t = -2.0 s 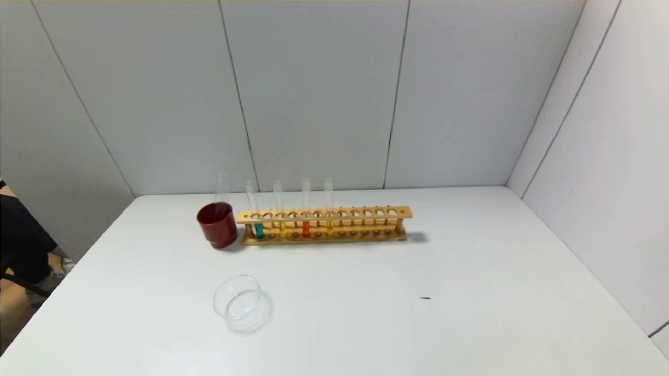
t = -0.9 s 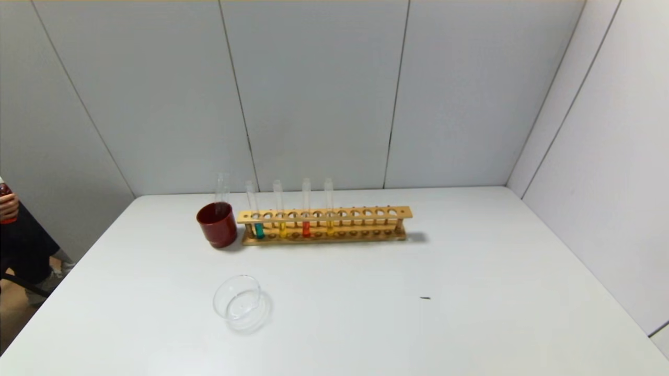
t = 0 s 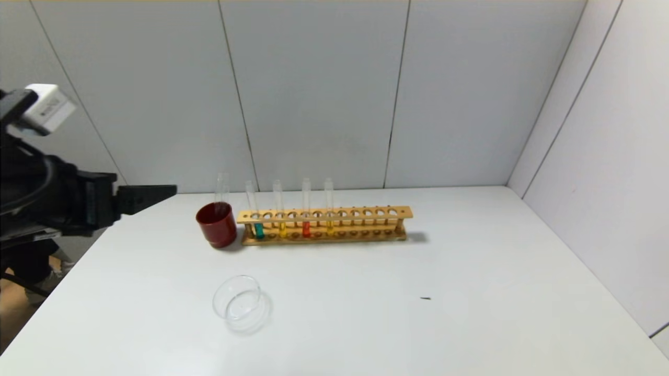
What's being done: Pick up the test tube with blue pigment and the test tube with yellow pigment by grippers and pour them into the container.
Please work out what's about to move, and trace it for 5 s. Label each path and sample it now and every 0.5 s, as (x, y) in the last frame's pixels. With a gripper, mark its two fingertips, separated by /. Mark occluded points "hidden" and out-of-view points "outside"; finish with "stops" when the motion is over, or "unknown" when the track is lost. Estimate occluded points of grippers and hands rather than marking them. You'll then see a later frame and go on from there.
test tube with blue pigment: (254, 210) (254, 210) (254, 210) (254, 210) (254, 210) (254, 209) (252, 205) (238, 178) (211, 187) (172, 233) (143, 234)
robot's left gripper: (116, 172)/(172, 181) (199, 175)/(242, 183) (217, 192)/(256, 199) (223, 193)/(262, 199) (235, 197)/(262, 202) (253, 200)/(258, 202) (250, 194)/(256, 195) (241, 154)/(247, 155) (215, 151)/(222, 153) (172, 228)/(179, 232) (155, 226)/(159, 233)

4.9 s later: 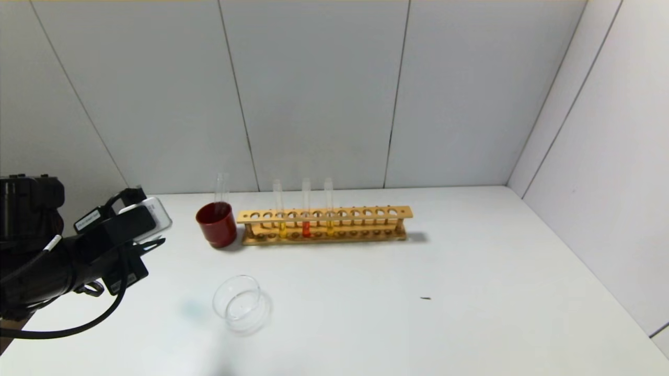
test tube with blue pigment: (143, 234) hidden hidden (189, 242) (194, 242) (204, 244) (210, 242) stops
robot's left gripper: (155, 227)/(159, 235) (162, 225)/(163, 234) (184, 215)/(185, 222) (194, 235)/(193, 242) (198, 234)/(197, 241) (207, 240)/(205, 247) (211, 239)/(208, 245) (216, 239)/(214, 245) (216, 241)/(213, 246) (216, 240)/(213, 246) (216, 233)/(212, 238)

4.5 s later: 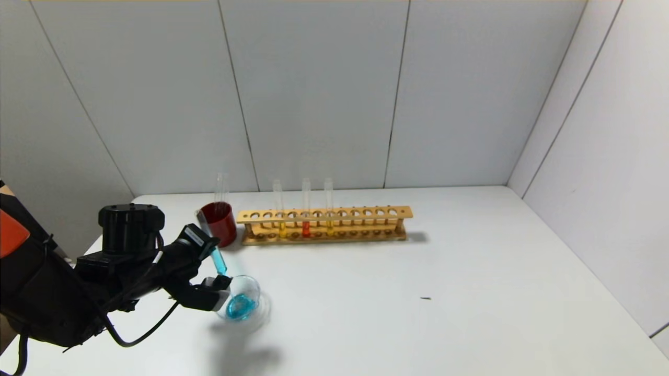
test tube with blue pigment: (212, 242) (210, 240) (209, 238) (209, 234) (210, 228) (209, 224) (196, 213) hidden hidden (173, 180) (188, 187)
robot's left gripper: (216, 240)/(213, 246) (216, 232)/(212, 238) (213, 236)/(209, 241) (221, 238)/(216, 243) (222, 228)/(217, 232) (215, 226)/(210, 230) (205, 215)/(201, 220) (153, 143)/(159, 150) (144, 156)/(153, 158) (170, 172)/(178, 173) (193, 173)/(200, 173)

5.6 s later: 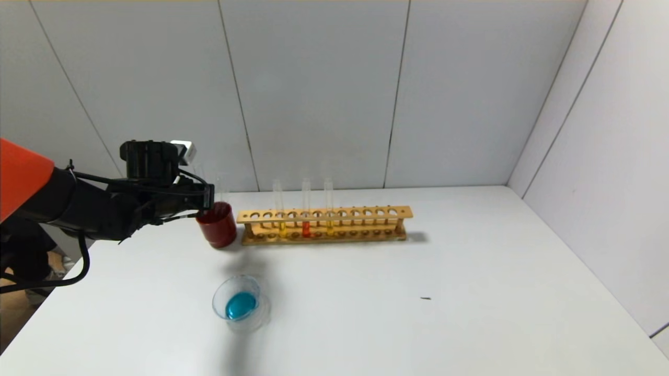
test tube with blue pigment: (206, 196) (211, 201) (217, 206) stops
test tube with yellow pigment: (280, 209) (280, 209) (280, 209) (280, 209) (280, 209) (280, 209) (280, 209) (278, 209) (275, 193) (271, 170) (260, 152)
robot's left gripper: (202, 186)/(208, 187) (199, 189)/(212, 189) (184, 184)/(224, 186) (208, 167)/(253, 173) (242, 189)/(285, 194) (256, 193)/(296, 197) (258, 196)/(296, 200) (271, 200)/(288, 202) (280, 203)/(286, 204) (276, 182)/(282, 183) (264, 140)/(271, 141)

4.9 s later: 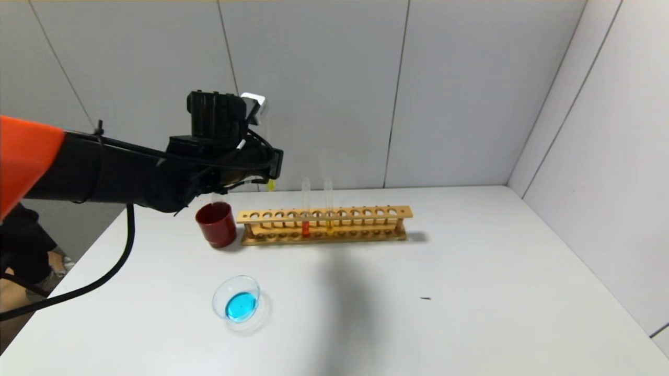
test tube with yellow pigment: (268, 154) (238, 159) (211, 198) (207, 224) (199, 243) (206, 248) (209, 244) (214, 240) (216, 239) (215, 237) (214, 231)
robot's left gripper: (269, 148)/(276, 149) (243, 154)/(250, 158) (221, 185)/(224, 192) (214, 215)/(215, 223) (203, 238)/(202, 245) (212, 243)/(210, 250) (213, 240)/(210, 247) (221, 234)/(218, 240) (221, 235)/(217, 241) (220, 235)/(216, 240) (220, 228)/(216, 234)

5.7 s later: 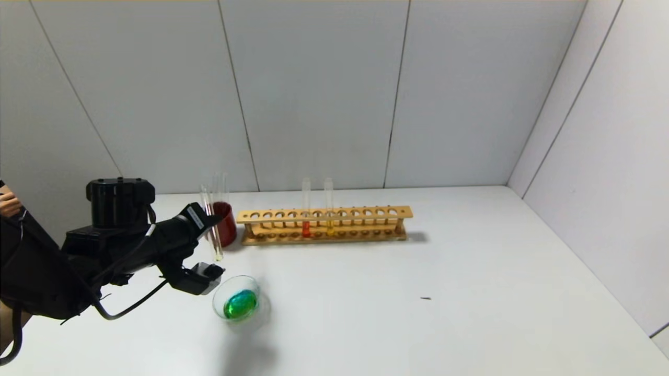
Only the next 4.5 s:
test tube with yellow pigment: (212, 223) (210, 219) (207, 218) hidden hidden (176, 178) (189, 183) (200, 193) (208, 203) (214, 207)
robot's left gripper: (218, 218)/(213, 222) (217, 215)/(212, 219) (215, 211)/(210, 215) (196, 198)/(194, 204) (152, 161)/(160, 166) (174, 168)/(182, 169) (187, 173)/(194, 173) (197, 181)/(203, 182) (202, 191)/(208, 192) (196, 193)/(216, 195)

